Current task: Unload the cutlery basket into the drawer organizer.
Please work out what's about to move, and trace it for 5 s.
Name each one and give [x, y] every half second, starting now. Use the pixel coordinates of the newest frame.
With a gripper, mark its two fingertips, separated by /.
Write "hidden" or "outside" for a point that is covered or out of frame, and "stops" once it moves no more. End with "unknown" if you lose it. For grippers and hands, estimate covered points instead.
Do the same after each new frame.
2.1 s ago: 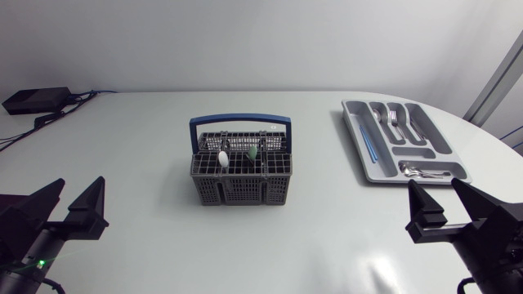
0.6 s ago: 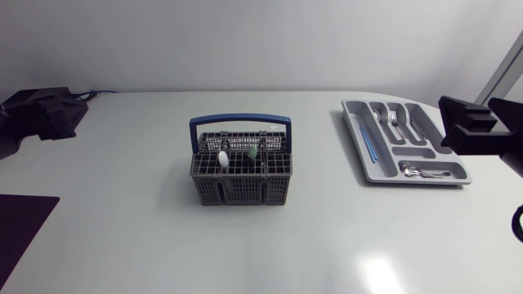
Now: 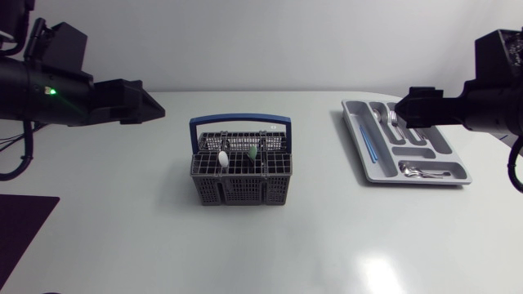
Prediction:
white plastic spoon: [225, 167] [225, 167] [225, 167] [225, 167] [225, 167] [225, 167] [226, 168] [223, 164] [219, 159] [215, 153] [214, 145]
robot's left gripper: [129, 122]/[168, 120] [165, 142]/[200, 146] [194, 150]/[226, 156] [206, 157]/[236, 164] [210, 159]/[240, 166] [212, 158]/[242, 166] [214, 161]/[243, 168] [214, 157]/[243, 161] [206, 156]/[233, 155] [201, 147]/[229, 145] [191, 132]/[221, 130]
robot's right gripper: [392, 111]/[439, 110] [355, 132]/[392, 130] [333, 143]/[369, 137] [322, 153]/[357, 145] [315, 159]/[349, 150] [316, 162]/[349, 153] [316, 166]/[350, 156] [314, 169]/[348, 158] [311, 172]/[345, 160] [310, 173]/[344, 161] [310, 176]/[344, 161]

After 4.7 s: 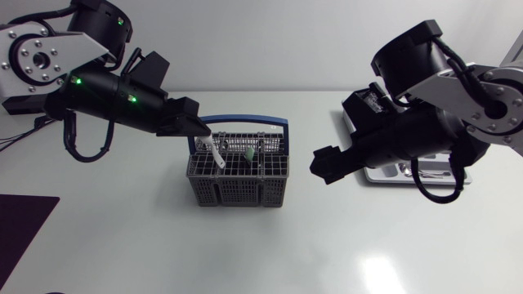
white plastic spoon: [213, 149] [215, 142] [239, 177] [264, 212] [274, 228] [274, 231] [280, 231] [322, 213] [367, 192] [393, 183] [419, 162]
robot's left gripper: [197, 141]/[226, 139] [194, 128]/[224, 133] [249, 195]/[249, 196] [262, 227]/[263, 228] [268, 228]/[269, 228] [267, 224]/[267, 225] [257, 196]/[257, 197] [230, 161]/[255, 173] [233, 164]/[262, 172] [231, 165]/[266, 164] [229, 161]/[264, 154]
robot's right gripper: [309, 173]/[344, 160] [310, 180]/[341, 161] [296, 225]/[312, 186] [274, 248]/[282, 208] [266, 242]/[269, 222] [265, 232]/[266, 230] [270, 238]/[270, 238] [317, 217]/[317, 217] [365, 194]/[365, 194] [389, 188]/[389, 188] [413, 167]/[413, 167]

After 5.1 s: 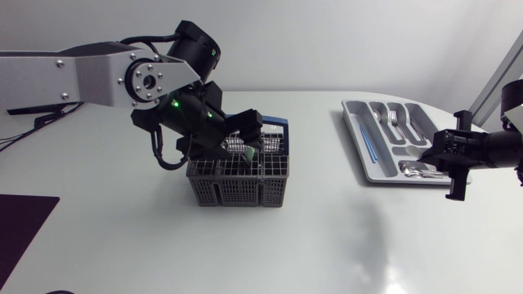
white plastic spoon: [422, 158] [434, 155] [431, 166] [428, 169] [426, 172] [426, 172] [426, 172] [426, 172] hidden hidden hidden
robot's left gripper: [228, 161]/[263, 152] [226, 165]/[262, 150] [226, 172]/[261, 156] [225, 176]/[260, 160] [224, 176]/[259, 160] [223, 179]/[258, 162] [218, 177]/[251, 158] [220, 176]/[247, 160] [231, 173]/[253, 160] [237, 171]/[251, 163] [240, 167]/[247, 163]
robot's right gripper: [416, 163]/[416, 163] [427, 158]/[427, 158] [427, 168]/[427, 168] [426, 176]/[426, 174] [414, 172]/[423, 145] [408, 146]/[427, 121] [376, 142]/[398, 121] [366, 150]/[393, 136] [351, 167]/[375, 153] [348, 173]/[372, 159] [348, 174]/[371, 160]

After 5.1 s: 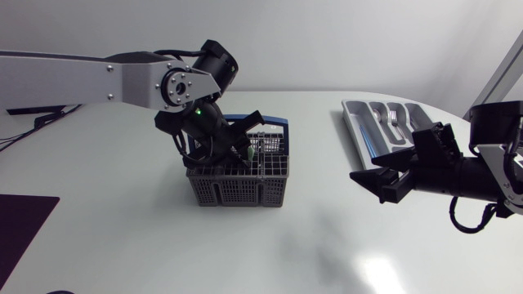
small metal spoon: [248, 164] [247, 164] [247, 163] [247, 159] [245, 155] [243, 152] [243, 152] [247, 154] [260, 167] [268, 174] [270, 175]
robot's left gripper: [241, 167]/[247, 163] [244, 164]/[246, 163] [245, 162]/[246, 162] [245, 155]/[246, 154] [244, 150]/[245, 149] [238, 148]/[239, 147] [242, 152]/[244, 151] [243, 150]/[245, 149] [257, 164]/[258, 163] [266, 169]/[268, 168] [267, 172]/[269, 170]
robot's right gripper: [348, 176]/[371, 162] [346, 178]/[370, 164] [345, 181]/[369, 167] [341, 184]/[364, 169] [337, 186]/[360, 170] [328, 189]/[350, 168] [307, 206]/[329, 175] [287, 207]/[310, 173] [261, 195]/[286, 164] [257, 185]/[269, 170] [261, 175]/[262, 174]

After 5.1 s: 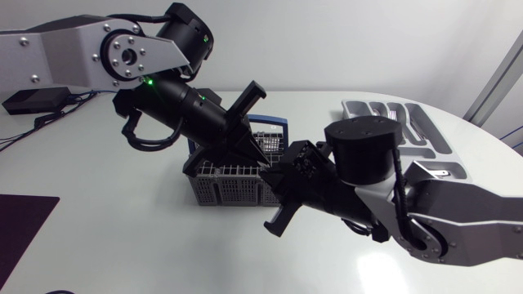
small metal spoon: [270, 176] [304, 177] [338, 178] [372, 179] [406, 171] [433, 164] [430, 164] [425, 170] stops
robot's left gripper: [266, 172]/[268, 170] [249, 172]/[271, 150] [218, 162]/[250, 137] [198, 169]/[231, 151] [188, 167]/[222, 152] [188, 171]/[223, 158] [187, 176]/[223, 164] [184, 182]/[220, 173] [180, 185]/[216, 179] [177, 188]/[213, 183] [176, 187]/[211, 182]
robot's right gripper: [261, 175]/[261, 174] [264, 188]/[264, 188] [310, 190]/[310, 190] [357, 181]/[357, 181] [398, 181]/[398, 181] [424, 176]/[424, 176] [426, 169]/[426, 169] [426, 182]/[423, 166] [398, 171]/[398, 143] [329, 169]/[337, 139] [277, 149]/[296, 129]

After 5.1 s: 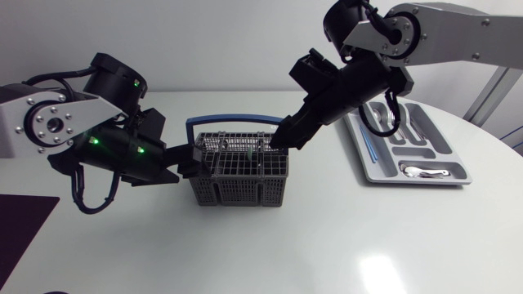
robot's left gripper: [177, 186]/[212, 181] [180, 179]/[214, 176] [175, 183]/[208, 182] [177, 177]/[209, 181] [185, 175]/[215, 185] [187, 173]/[216, 185] [188, 173]/[217, 186] [189, 174]/[217, 188] [190, 175]/[218, 189] [192, 178]/[220, 192] [191, 179]/[219, 194]
robot's right gripper: [270, 149]/[291, 130] [243, 148]/[274, 136] [231, 156]/[269, 150] [229, 166]/[265, 162] [231, 157]/[260, 157] [239, 154]/[256, 154] [246, 154]/[252, 154] [249, 154]/[249, 154] [246, 150]/[246, 150] [240, 142]/[240, 142] [240, 139]/[240, 139]

